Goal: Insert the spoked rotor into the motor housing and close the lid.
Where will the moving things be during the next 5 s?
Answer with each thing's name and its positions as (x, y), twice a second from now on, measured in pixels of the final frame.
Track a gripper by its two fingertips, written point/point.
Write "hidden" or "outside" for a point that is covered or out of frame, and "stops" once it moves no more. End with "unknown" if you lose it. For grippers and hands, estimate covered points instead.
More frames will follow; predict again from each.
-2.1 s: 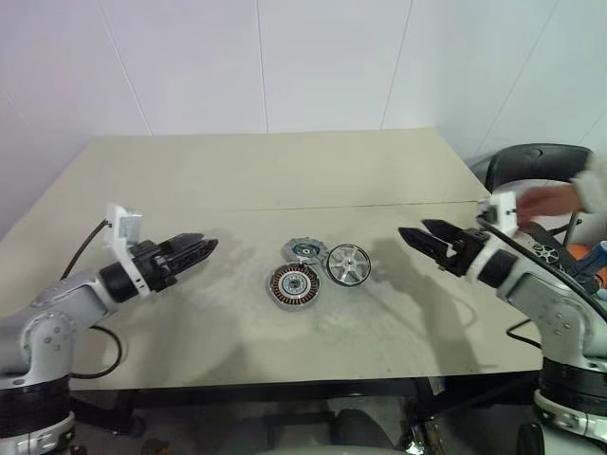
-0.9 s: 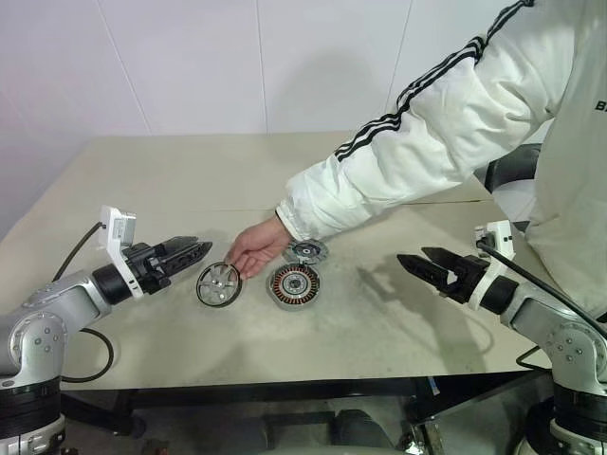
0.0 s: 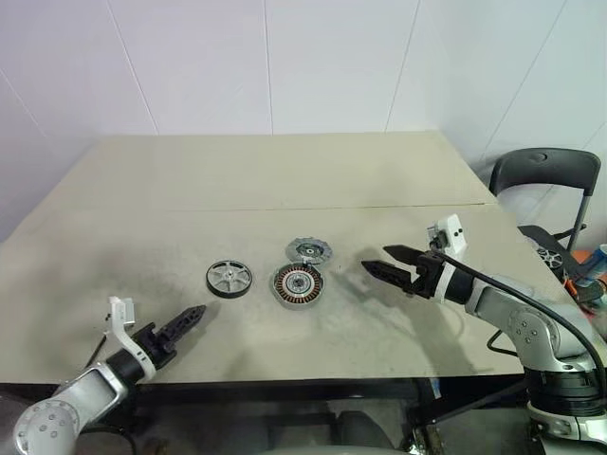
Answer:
spoked rotor: (229, 279) (229, 279) (227, 278) (227, 277) (230, 278) (252, 276) (275, 274) (299, 272) (301, 272) (299, 281) (298, 280)
left gripper: (206, 306)/(200, 308) (225, 282)/(220, 287) (230, 275)/(226, 282) (226, 279)/(223, 283) (228, 280)/(225, 285) (250, 279)/(246, 284) (273, 277)/(268, 281) (295, 275)/(290, 278) (297, 276)/(291, 279) (296, 282)/(290, 285) (296, 279)/(289, 280)
right gripper: (361, 263)/(383, 247) (363, 266)/(385, 249) (362, 270)/(385, 254) (363, 272)/(386, 255) (362, 274)/(384, 256) (363, 274)/(386, 256) (366, 275)/(390, 258) (369, 277)/(394, 259) stops

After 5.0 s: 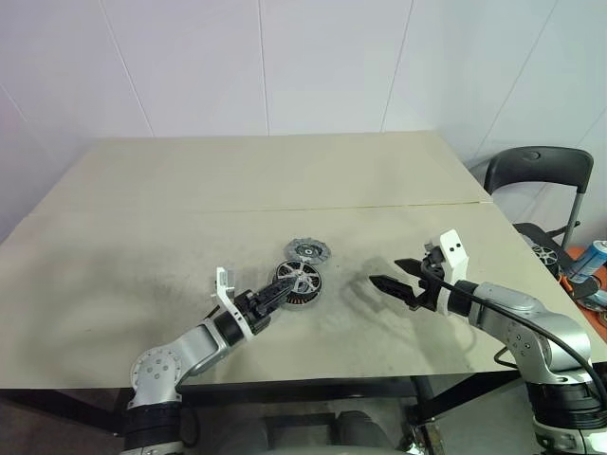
left gripper: (296, 279)/(289, 280) (266, 268)/(256, 264) (235, 257)/(223, 249) (223, 240)/(210, 232) (232, 245)/(219, 237) (230, 258)/(218, 250) (229, 268)/(218, 260) (231, 268)/(220, 260) (237, 263)/(225, 255) (244, 257)/(230, 250) (251, 247)/(240, 240)
right gripper: (369, 277)/(395, 262) (345, 272)/(365, 254) (322, 267)/(335, 246) (293, 251)/(297, 245) (280, 253)/(282, 249) (278, 276)/(281, 271) (282, 272)/(285, 268) (278, 261)/(281, 257) (280, 260)/(284, 256) (283, 251)/(285, 248) (320, 266)/(314, 241)

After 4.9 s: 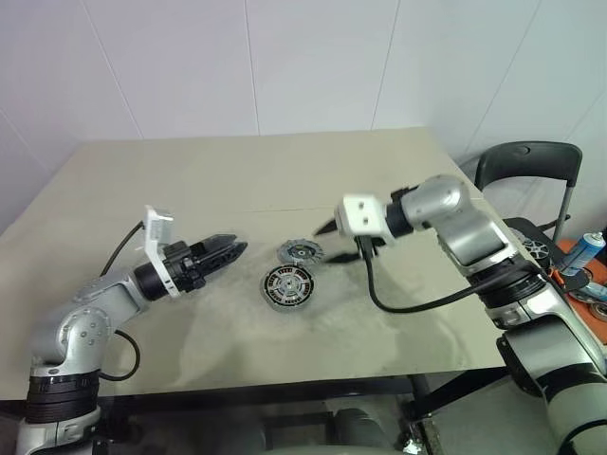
spoked rotor: (288, 286) (288, 286) (288, 286) (287, 286) (289, 281) (314, 279) (305, 288) (284, 285) (280, 279) stops
round motor housing with copper coils: (288, 289) (288, 289) (288, 289) (286, 288) (288, 285) (313, 283) (304, 291) (284, 287) (280, 282) stops
gray motor lid: (301, 253) (301, 253) (301, 253) (299, 252) (301, 251) (338, 259) (349, 279) (332, 278) (323, 267) stops
left gripper: (248, 244)/(237, 236) (266, 263)/(253, 254) (262, 270)/(249, 261) (260, 269)/(247, 260) (260, 267)/(247, 259) (263, 264)/(250, 256) (267, 267)/(254, 260) stops
right gripper: (322, 262)/(314, 234) (308, 284)/(314, 268) (302, 284)/(310, 263) (301, 290)/(309, 251) (304, 292)/(309, 245) (332, 295)/(334, 252) (321, 308)/(325, 269) (295, 304)/(300, 268) (287, 291)/(287, 267) (319, 281)/(319, 272) (341, 266)/(344, 263)

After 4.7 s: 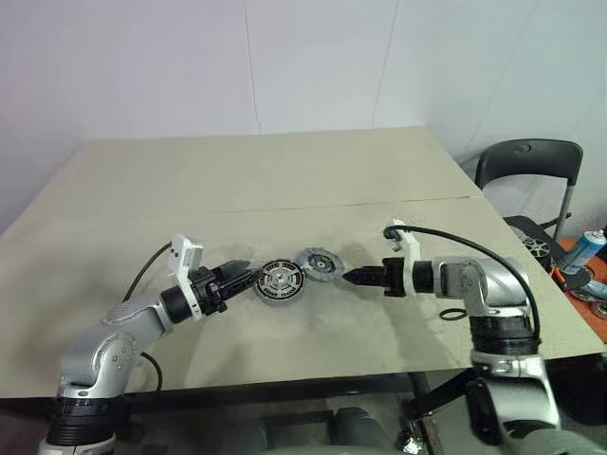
spoked rotor: (280, 280) (282, 280) (280, 280) (277, 280) (272, 280) (267, 282) (270, 290) (290, 289) (305, 283) (310, 282) (310, 282)
round motor housing with copper coils: (280, 282) (282, 282) (280, 282) (277, 282) (272, 283) (266, 285) (269, 293) (289, 292) (304, 286) (309, 284) (309, 283)
gray motor lid: (320, 264) (322, 264) (319, 264) (317, 264) (311, 263) (303, 253) (287, 255) (291, 262) (307, 266) (311, 268) (312, 276)
left gripper: (263, 270)/(250, 262) (267, 270)/(256, 262) (269, 267)/(257, 258) (270, 264)/(258, 255) (272, 263)/(259, 253) (271, 260)/(259, 251) (260, 249)/(248, 242) (253, 240)/(241, 235) (261, 234)/(249, 230) stops
right gripper: (342, 277)/(344, 274) (340, 259)/(343, 256) (337, 265)/(339, 262) (333, 272)/(336, 269) (325, 266)/(328, 263) (318, 257)/(321, 253) (299, 257)/(302, 251) (302, 262)/(304, 257) (315, 273)/(312, 267) (320, 289)/(315, 272) (323, 299)/(322, 283)

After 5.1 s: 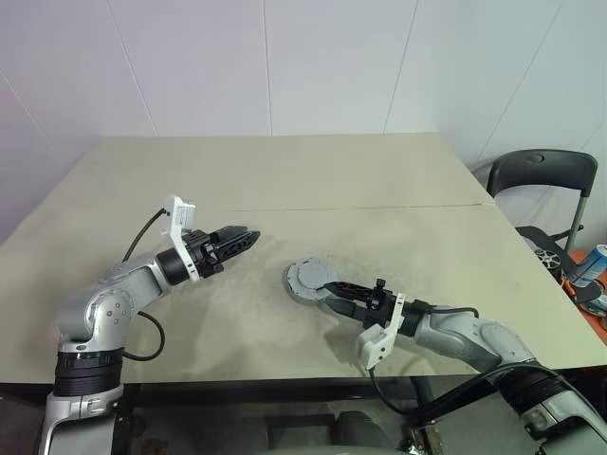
left gripper: (260, 232)/(248, 227) (264, 234)/(251, 229) (265, 235)/(252, 229) (264, 235)/(250, 230) (265, 235)/(251, 230) (265, 236)/(251, 231) (267, 237)/(253, 232) (268, 238)/(255, 233) stops
right gripper: (323, 300)/(323, 285) (325, 272)/(336, 249) (301, 284)/(318, 251) (296, 289)/(313, 256) (295, 286)/(310, 262) (292, 278)/(309, 257) (293, 276)/(310, 255) (297, 279)/(313, 257) (303, 286)/(316, 262) stops

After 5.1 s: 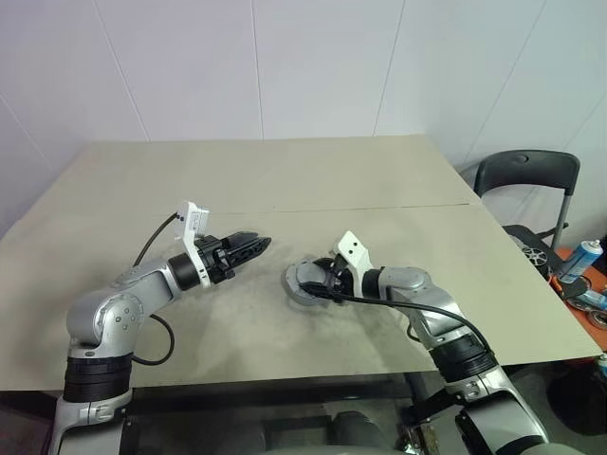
left gripper: (271, 239)/(258, 233) (272, 238)/(258, 233) (272, 237)/(259, 232) (272, 236)/(259, 232) (272, 237)/(258, 233) (271, 238)/(258, 233) (278, 241)/(265, 236) (299, 254)/(288, 249) (313, 267)/(304, 264) (312, 275)/(303, 272) (308, 279)/(301, 274)

